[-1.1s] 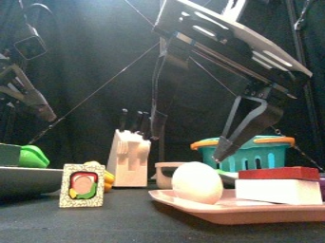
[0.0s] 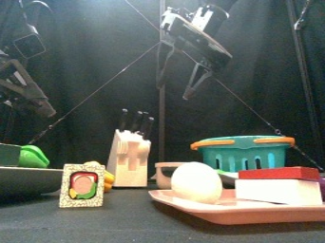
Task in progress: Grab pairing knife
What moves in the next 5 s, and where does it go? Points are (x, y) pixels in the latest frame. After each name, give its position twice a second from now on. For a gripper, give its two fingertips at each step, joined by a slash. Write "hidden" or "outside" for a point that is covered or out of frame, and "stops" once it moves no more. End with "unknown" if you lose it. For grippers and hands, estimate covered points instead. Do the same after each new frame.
black-handled paring knife: (147, 135) (147, 135) (147, 135) (147, 135) (147, 135) (147, 135) (148, 135) (147, 135) (146, 134) (146, 128) (149, 120)
left gripper: (55, 113)/(50, 117) (69, 75)/(74, 90) (81, 86)/(82, 96) stops
right gripper: (158, 88)/(185, 99) (160, 85)/(179, 104) (145, 113)/(168, 128) (139, 111)/(164, 122) (138, 120)/(159, 128) (143, 126)/(153, 130) (145, 128)/(149, 130) (145, 129)/(148, 130) (144, 128)/(147, 129) (144, 121)/(148, 123) (147, 113)/(151, 114)

